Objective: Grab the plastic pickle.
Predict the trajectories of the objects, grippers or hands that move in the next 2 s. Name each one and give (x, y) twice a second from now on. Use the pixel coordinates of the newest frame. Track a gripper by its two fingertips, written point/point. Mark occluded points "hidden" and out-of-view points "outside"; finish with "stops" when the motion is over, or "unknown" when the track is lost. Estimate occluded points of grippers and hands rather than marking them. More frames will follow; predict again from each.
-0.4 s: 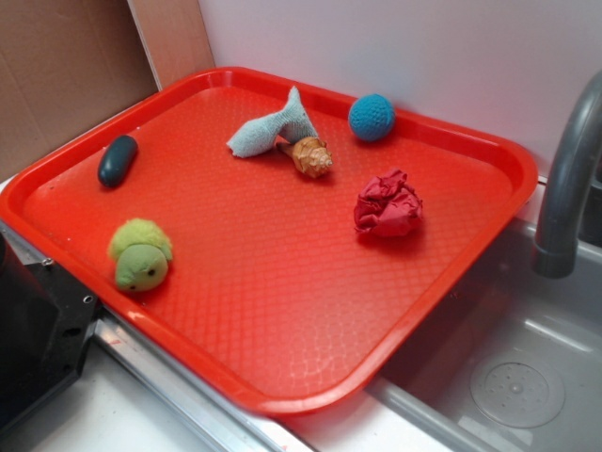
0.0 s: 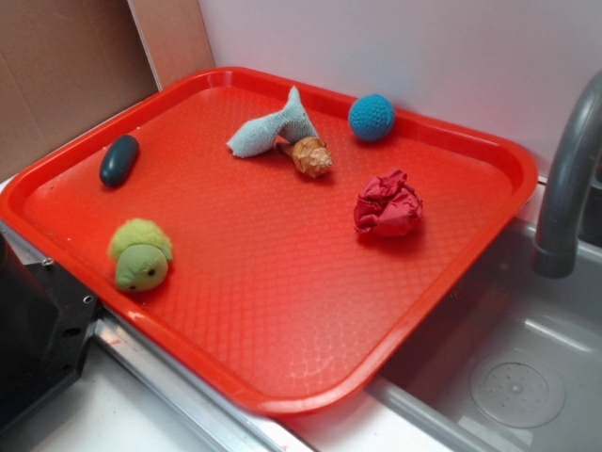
dark green plastic pickle: (119, 161) (115, 161) (115, 163) (114, 168) (114, 172)
robot's right gripper: outside (13, 83)/(73, 89) (56, 132)/(117, 136) (93, 161)/(151, 167) (122, 155)/(161, 160)

